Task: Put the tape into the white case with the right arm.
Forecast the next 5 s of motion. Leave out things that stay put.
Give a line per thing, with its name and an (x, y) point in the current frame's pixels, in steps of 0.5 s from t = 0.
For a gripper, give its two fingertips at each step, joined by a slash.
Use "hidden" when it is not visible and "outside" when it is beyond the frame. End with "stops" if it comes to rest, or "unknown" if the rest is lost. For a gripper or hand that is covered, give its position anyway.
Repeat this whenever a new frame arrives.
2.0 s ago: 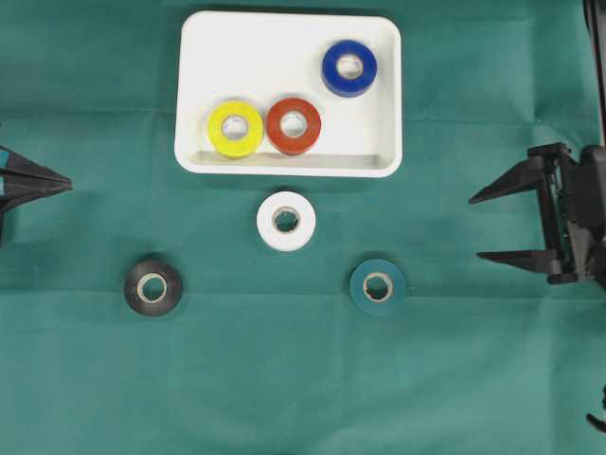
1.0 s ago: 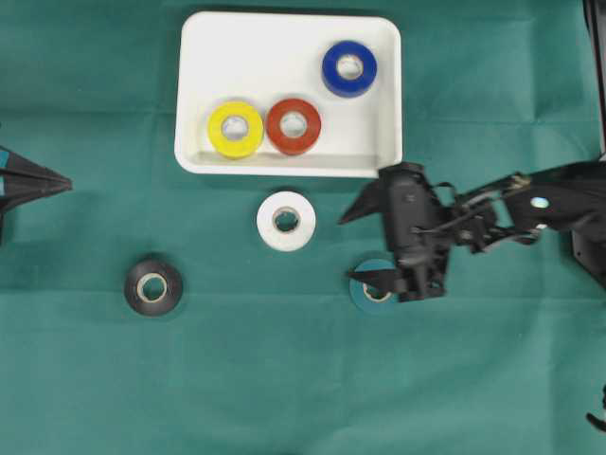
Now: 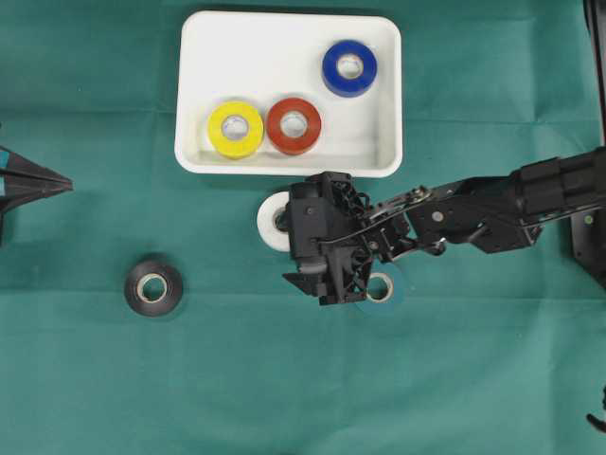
white tape roll: (286, 221) (286, 221) (288, 220) (292, 178) (296, 126) (299, 73) (295, 62) (289, 62) (285, 63) stops
right gripper: (277, 225)/(282, 276) (281, 222)/(284, 271) (286, 226)/(288, 254) (289, 184)/(289, 209) (291, 130)/(289, 157) (294, 76)/(289, 105) (298, 66)/(292, 99) (304, 67)/(297, 106) (338, 76)/(329, 119) (422, 96)/(410, 143) (467, 121)/(456, 169)

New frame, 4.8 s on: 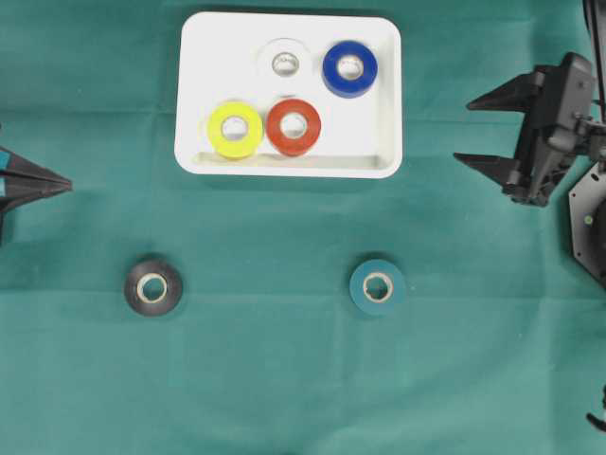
teal tape roll: (377, 287) (377, 287) (377, 287) (377, 287) (377, 287) (377, 287) (377, 287) (376, 286) (373, 278) (369, 271) (366, 228)
right gripper: (466, 107)/(453, 155) (468, 144)/(462, 195) (469, 190)/(474, 240) (431, 213)/(440, 263) (385, 231)/(397, 281) (372, 235)/(383, 283) (364, 237)/(375, 281) (359, 238)/(369, 278) (358, 238)/(366, 269) (358, 238)/(364, 260) (361, 196)/(363, 217)

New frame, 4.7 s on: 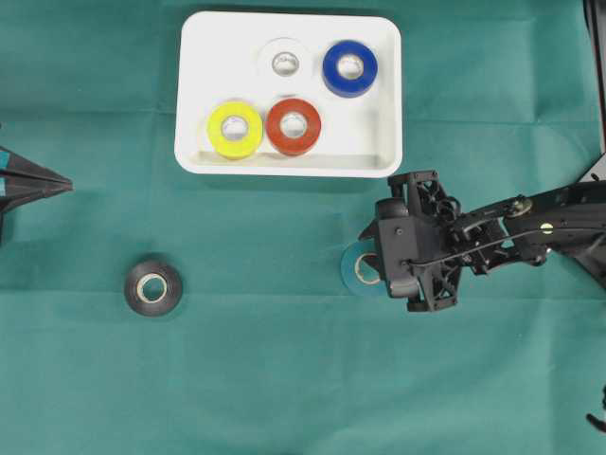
teal tape roll: (368, 269) (365, 205) (362, 142) (353, 125) (349, 123) stops
right gripper: (358, 238)/(364, 259) (362, 175)/(363, 195) (366, 111)/(362, 131) (369, 96)/(362, 128) (392, 104)/(384, 145) (431, 119)/(423, 164) (469, 134)/(462, 183) (476, 164)/(473, 215) (455, 206)/(463, 259) (363, 227)/(370, 279) (257, 250)/(266, 302)

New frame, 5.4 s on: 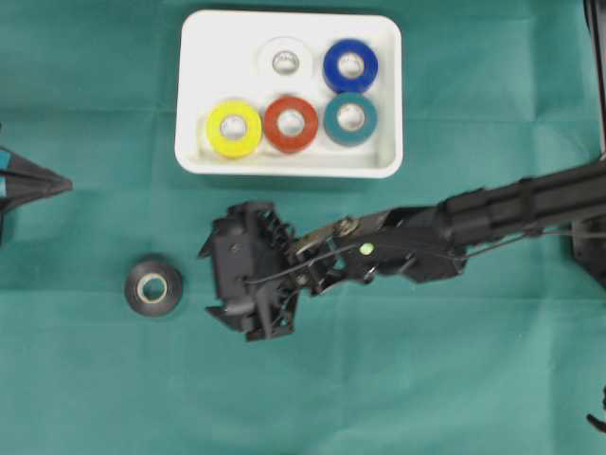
black tape roll: (152, 287) (152, 287) (152, 287) (152, 287) (154, 286) (153, 255) (151, 203) (148, 151) hidden hidden hidden
right gripper: (197, 257)/(205, 309) (145, 281)/(152, 332) (145, 287)/(155, 336) (149, 291)/(157, 330) (153, 292)/(158, 319) (152, 261)/(156, 285) (150, 210)/(152, 233) (147, 158)/(149, 181) (168, 109)/(167, 131) (198, 71)/(195, 93) (219, 62)/(214, 85)

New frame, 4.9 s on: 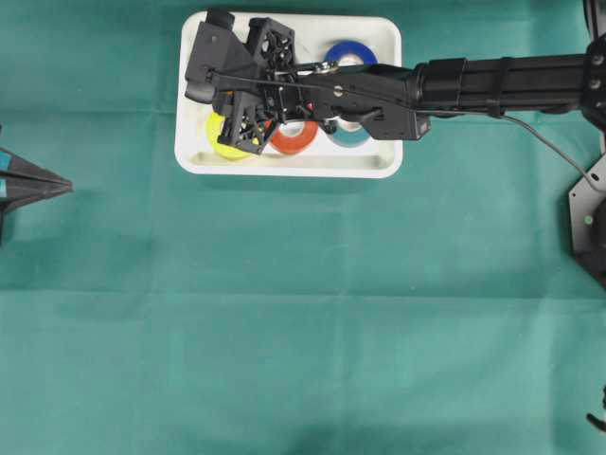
right gripper: (219, 64)/(214, 85) (223, 52)/(216, 82) (241, 63)/(236, 112) (318, 94)/(312, 144) (372, 107)/(366, 158) (420, 117)/(413, 168) (458, 125)/(451, 175) (481, 136)/(475, 187) (487, 159)/(485, 211) (489, 170)/(490, 221) (494, 171)/(496, 222)

